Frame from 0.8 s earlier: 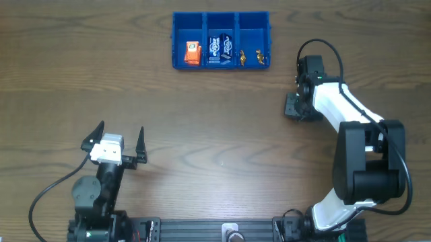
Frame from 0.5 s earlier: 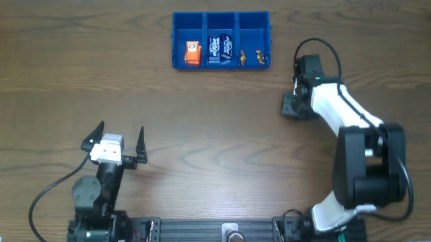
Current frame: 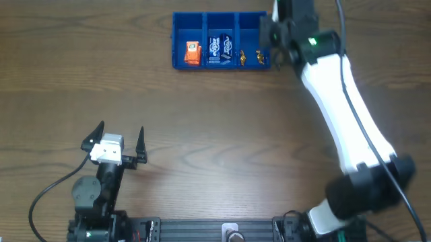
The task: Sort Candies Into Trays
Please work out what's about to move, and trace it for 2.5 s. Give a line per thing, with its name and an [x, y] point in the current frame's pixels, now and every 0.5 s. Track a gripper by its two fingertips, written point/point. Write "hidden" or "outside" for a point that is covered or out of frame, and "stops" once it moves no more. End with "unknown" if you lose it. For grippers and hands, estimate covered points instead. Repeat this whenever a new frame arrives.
robot's right gripper: [266, 21]/[272, 22] [247, 28]/[263, 28] [267, 17]/[303, 18] [321, 90]/[361, 95] [291, 121]/[327, 116] [294, 124]/[329, 121]

